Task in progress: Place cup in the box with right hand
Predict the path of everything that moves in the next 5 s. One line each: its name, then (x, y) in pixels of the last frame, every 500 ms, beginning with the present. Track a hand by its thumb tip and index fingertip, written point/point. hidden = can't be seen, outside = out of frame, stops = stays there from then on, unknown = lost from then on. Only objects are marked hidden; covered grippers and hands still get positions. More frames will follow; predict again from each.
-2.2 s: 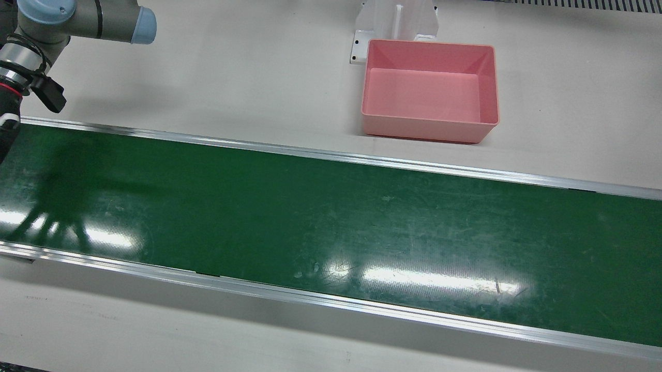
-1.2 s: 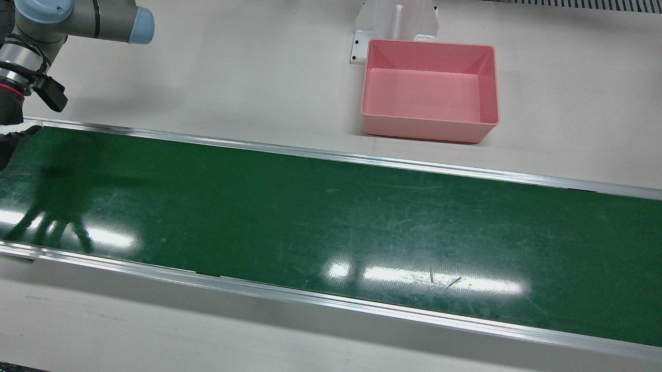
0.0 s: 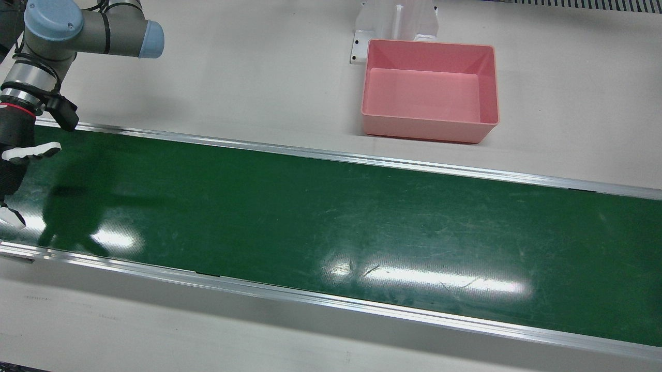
blue plastic cup: hidden hidden hidden (616, 272) (579, 267) (542, 261) (504, 255) (468, 250) (432, 244) (396, 239) (360, 234)
five-fingered robot hand: (60, 147)/(25, 225) (63, 149)/(27, 230) (67, 152)/(29, 235) (71, 154)/(31, 240) (86, 158)/(45, 241) (90, 162)/(49, 242) (92, 165)/(50, 242) (98, 162)/(57, 241) (106, 159)/(65, 240) (112, 156)/(71, 240) (112, 156)/(72, 240)

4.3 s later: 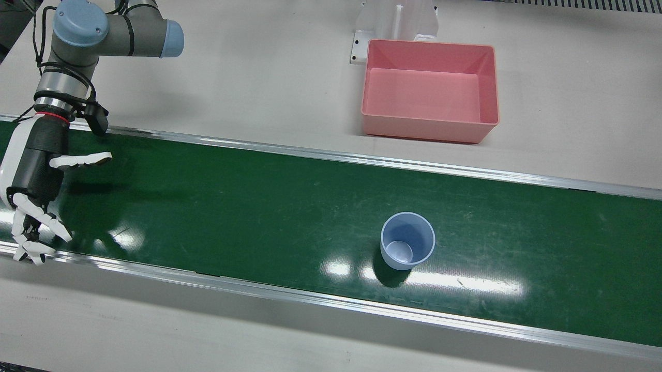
blue plastic cup: (408, 241) (371, 236) (335, 231) (301, 226) (268, 222) (235, 217) (204, 213) (175, 209) (145, 205) (117, 202) (89, 197)
five-fingered robot hand: (112, 156)/(70, 240) (112, 156)/(72, 240) (113, 156)/(73, 241) (115, 156)/(76, 241) (118, 157)/(81, 240) (121, 157)/(86, 240) (125, 158)/(90, 240) (128, 159)/(94, 239) (131, 160)/(99, 239) (128, 161)/(95, 239) (118, 162)/(83, 236)

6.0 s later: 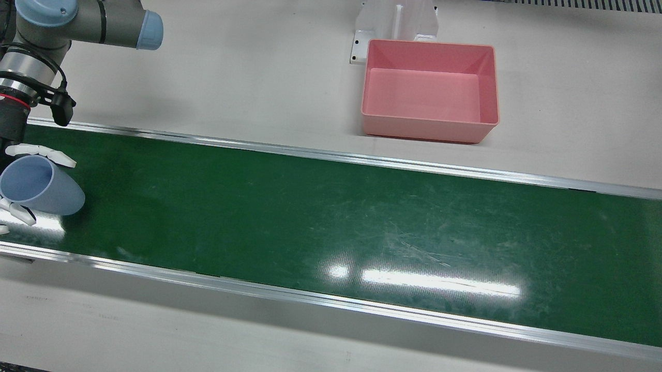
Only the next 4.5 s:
blue plastic cup: (40, 186) (149, 130) (257, 74) (343, 35) (370, 40) (397, 46) (419, 59) (430, 92) (438, 115) (438, 116)
five-fingered robot hand: (76, 165)/(34, 223) (163, 109)/(152, 164) (250, 52)/(269, 104) (321, 15)/(360, 62) (350, 31)/(379, 66) (379, 47)/(398, 70) (392, 51)/(405, 73) (366, 23)/(381, 75) (313, 13)/(325, 88) (205, 44)/(202, 125)

